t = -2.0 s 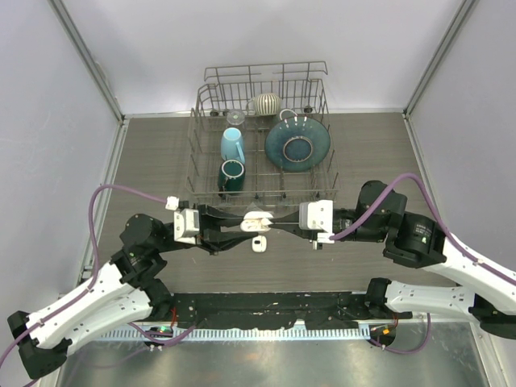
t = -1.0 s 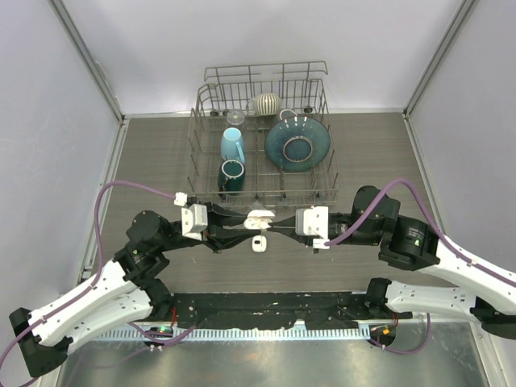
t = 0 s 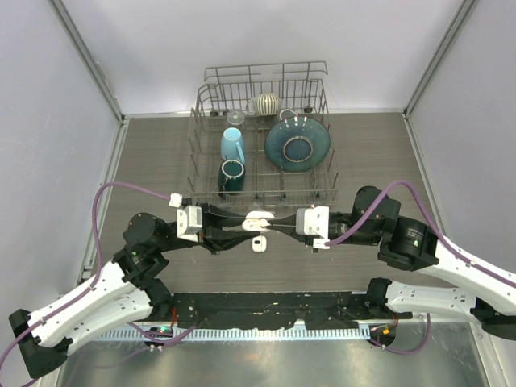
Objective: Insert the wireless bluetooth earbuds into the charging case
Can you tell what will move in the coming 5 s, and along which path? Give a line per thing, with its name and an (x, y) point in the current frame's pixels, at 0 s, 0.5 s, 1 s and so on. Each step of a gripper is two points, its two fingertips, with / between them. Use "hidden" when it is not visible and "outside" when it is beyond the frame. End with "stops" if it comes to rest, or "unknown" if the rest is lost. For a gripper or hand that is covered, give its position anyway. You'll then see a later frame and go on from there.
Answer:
white oval charging case: (257, 221) (257, 223) (257, 225) (256, 223) (257, 219) (258, 215) (257, 211) (256, 212) (244, 215) (231, 243) (233, 246)
robot's left gripper: (258, 222)/(259, 231) (257, 222)/(258, 231) (256, 224)/(257, 233) (256, 223)/(257, 231) (255, 218)/(257, 227) (258, 216)/(261, 225) (256, 210)/(259, 218) (256, 208)/(260, 215) (243, 214)/(247, 218) (228, 243)/(233, 243) (232, 247)/(238, 246)
robot's right gripper: (267, 223)/(267, 223) (267, 226)/(267, 225) (266, 229)/(266, 229) (269, 234)/(269, 223) (274, 225)/(277, 208) (266, 161)/(283, 150) (256, 191)/(270, 181) (254, 200)/(264, 191) (277, 186)/(293, 180) (287, 194)/(303, 191) (288, 196)/(304, 193)

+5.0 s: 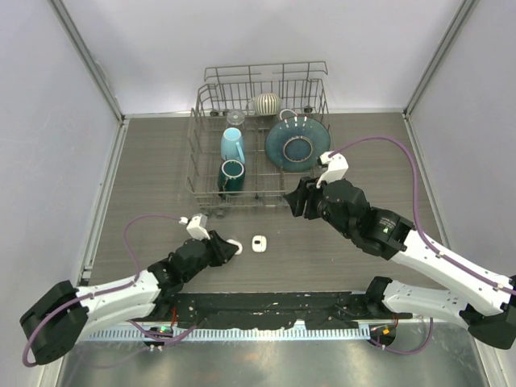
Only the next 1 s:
robot's left gripper: (231, 247)/(236, 246) (221, 245)/(242, 240) (205, 217)/(230, 215)
robot's right gripper: (288, 196)/(304, 193) (295, 194)/(311, 192) (336, 192)/(351, 197)

